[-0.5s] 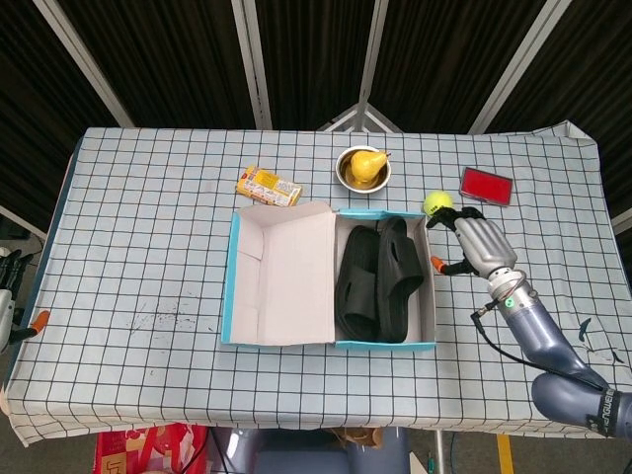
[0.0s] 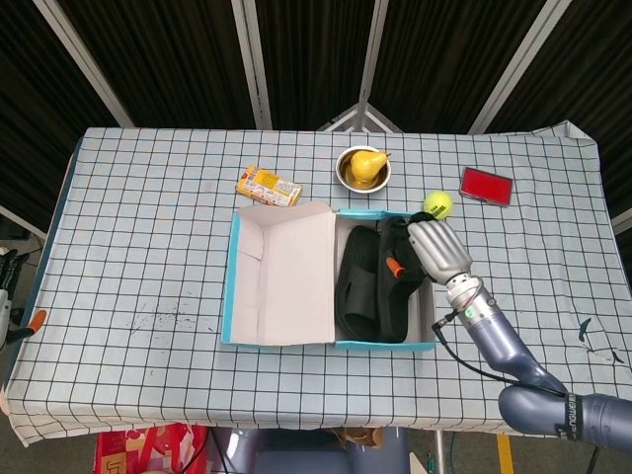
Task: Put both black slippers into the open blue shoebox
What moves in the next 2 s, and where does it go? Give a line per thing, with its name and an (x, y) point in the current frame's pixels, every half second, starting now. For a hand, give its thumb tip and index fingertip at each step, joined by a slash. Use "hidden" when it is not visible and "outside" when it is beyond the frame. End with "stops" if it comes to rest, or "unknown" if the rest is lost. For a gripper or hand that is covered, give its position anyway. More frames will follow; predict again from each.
right robot hand: (388, 259)/(392, 225) (371, 260)/(372, 231) (377, 268)/(384, 240) (381, 270)/(388, 242) (391, 273)/(397, 238)

